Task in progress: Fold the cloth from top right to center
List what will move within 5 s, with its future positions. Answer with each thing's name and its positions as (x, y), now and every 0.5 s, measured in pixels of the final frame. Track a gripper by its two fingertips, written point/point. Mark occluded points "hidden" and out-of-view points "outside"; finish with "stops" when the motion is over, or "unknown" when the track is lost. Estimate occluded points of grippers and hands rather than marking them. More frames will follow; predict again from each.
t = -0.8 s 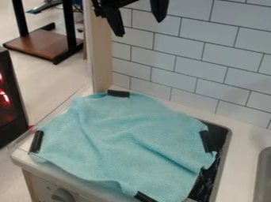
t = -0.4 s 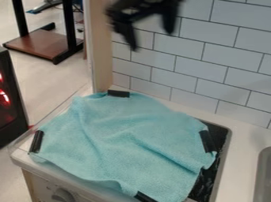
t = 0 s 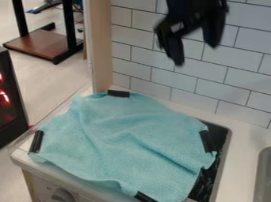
light blue cloth: (128, 142) (128, 142) (128, 142) (128, 142) (131, 142) (135, 143) (146, 143) (151, 142) (142, 145) (133, 147) (128, 146)
black robot gripper: (180, 65)/(213, 47) (185, 105)/(216, 91) (200, 141)/(224, 135) (206, 148)/(220, 146) (213, 146)/(222, 144) (222, 144)/(226, 143) (237, 135)/(241, 134) (234, 111)/(239, 109) (200, 105)/(204, 104) (161, 112)/(165, 111) (135, 131)/(139, 129)

